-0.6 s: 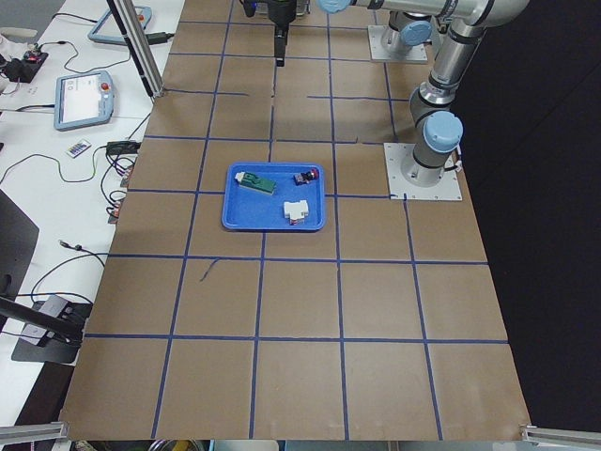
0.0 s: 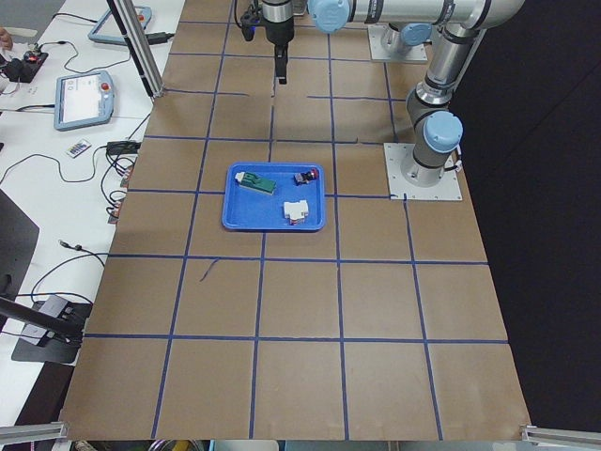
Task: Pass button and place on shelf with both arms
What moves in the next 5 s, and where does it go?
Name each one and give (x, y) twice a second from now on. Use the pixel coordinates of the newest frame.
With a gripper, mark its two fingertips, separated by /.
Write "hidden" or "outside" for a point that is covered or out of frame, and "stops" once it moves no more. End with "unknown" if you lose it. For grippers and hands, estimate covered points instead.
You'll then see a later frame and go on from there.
red and black push button: (306, 177) (306, 177) (306, 177) (306, 177) (306, 177) (306, 177) (305, 168) (297, 126) (290, 84) (287, 52) (292, 38)
robot's left gripper: (284, 83)/(285, 63) (292, 142)/(288, 121) (295, 179)/(291, 158) (298, 187)/(294, 166) (300, 191)/(296, 171) (305, 189)/(302, 177) (297, 186)/(295, 177) (286, 156)/(282, 147) (288, 96)/(281, 90) (295, 51)/(286, 47) (300, 39)/(290, 35)

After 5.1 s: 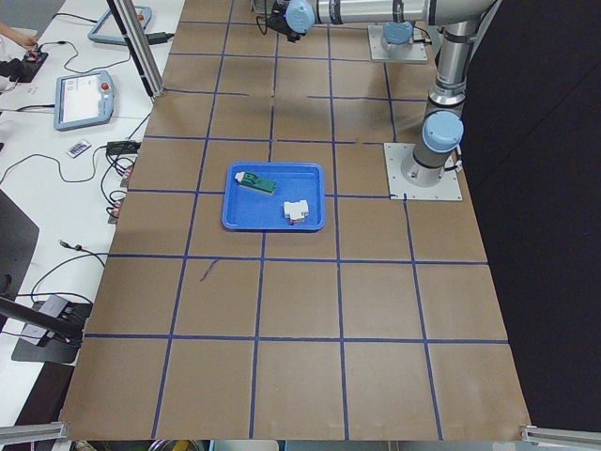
robot's left gripper: (300, 39)/(290, 35) (298, 28)/(289, 25) (298, 20)/(289, 17) (298, 20)/(289, 16) (298, 20)/(288, 16) (298, 19)/(288, 16) (301, 19)/(284, 12) (301, 21)/(280, 10) (297, 50)/(279, 34) (293, 86)/(284, 67) (282, 90)/(280, 72)
robot's right gripper: outside outside/(302, 9) (303, 2)/(307, 17) outside/(302, 14) outside/(301, 14) (299, 4)/(301, 11) (299, 4)/(300, 10) outside/(297, 5) outside outside outside

